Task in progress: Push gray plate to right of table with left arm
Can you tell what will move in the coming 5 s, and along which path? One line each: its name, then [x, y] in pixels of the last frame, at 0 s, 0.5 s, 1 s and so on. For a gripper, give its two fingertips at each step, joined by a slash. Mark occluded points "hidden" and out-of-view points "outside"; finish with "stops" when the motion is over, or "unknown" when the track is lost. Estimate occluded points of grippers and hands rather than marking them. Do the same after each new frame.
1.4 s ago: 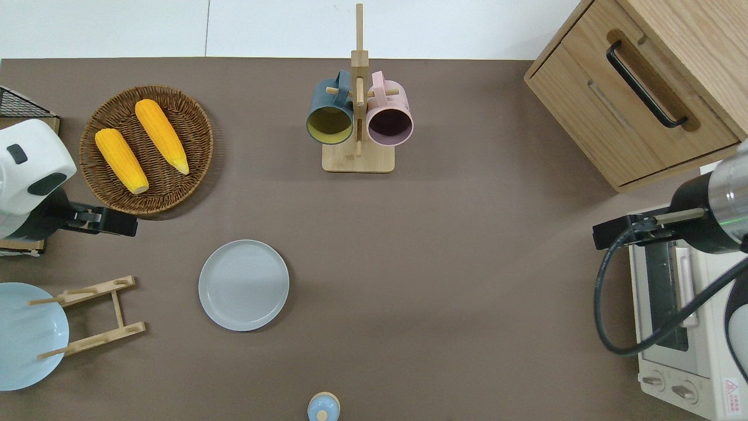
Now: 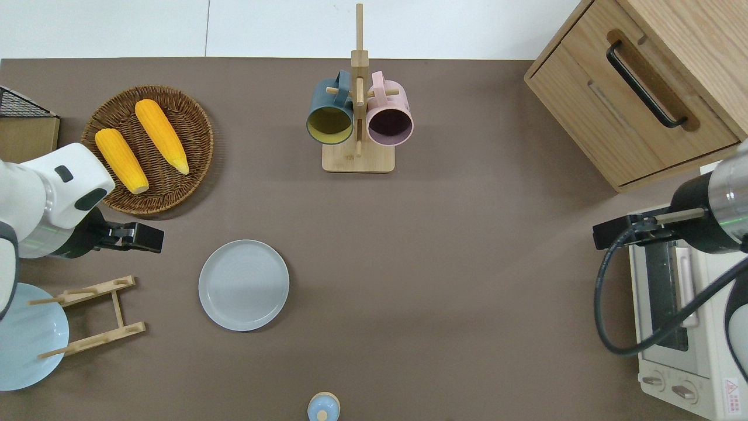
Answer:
gray plate: [244, 285] [244, 285] [244, 285] [244, 285] [245, 286] [253, 289] [308, 288] [363, 287] [417, 286] [457, 282] [477, 279]
left gripper: [162, 235]/[160, 250] [190, 261]/[188, 275] [215, 283]/[214, 296] [230, 290]/[229, 302] [227, 289]/[227, 300] [227, 286]/[227, 298] [286, 285]/[286, 297] [345, 284]/[345, 296] [402, 283]/[402, 294] [444, 280]/[445, 291] [463, 274]/[464, 285]

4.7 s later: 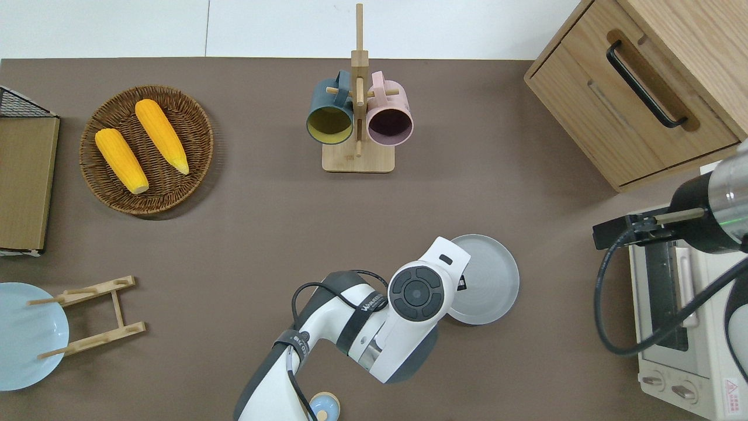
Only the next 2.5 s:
left gripper: [464, 278]/[465, 289] [461, 271]/[462, 282] [459, 263]/[460, 276] [403, 253]/[403, 267] [333, 244]/[331, 258] [252, 234]/[249, 250]

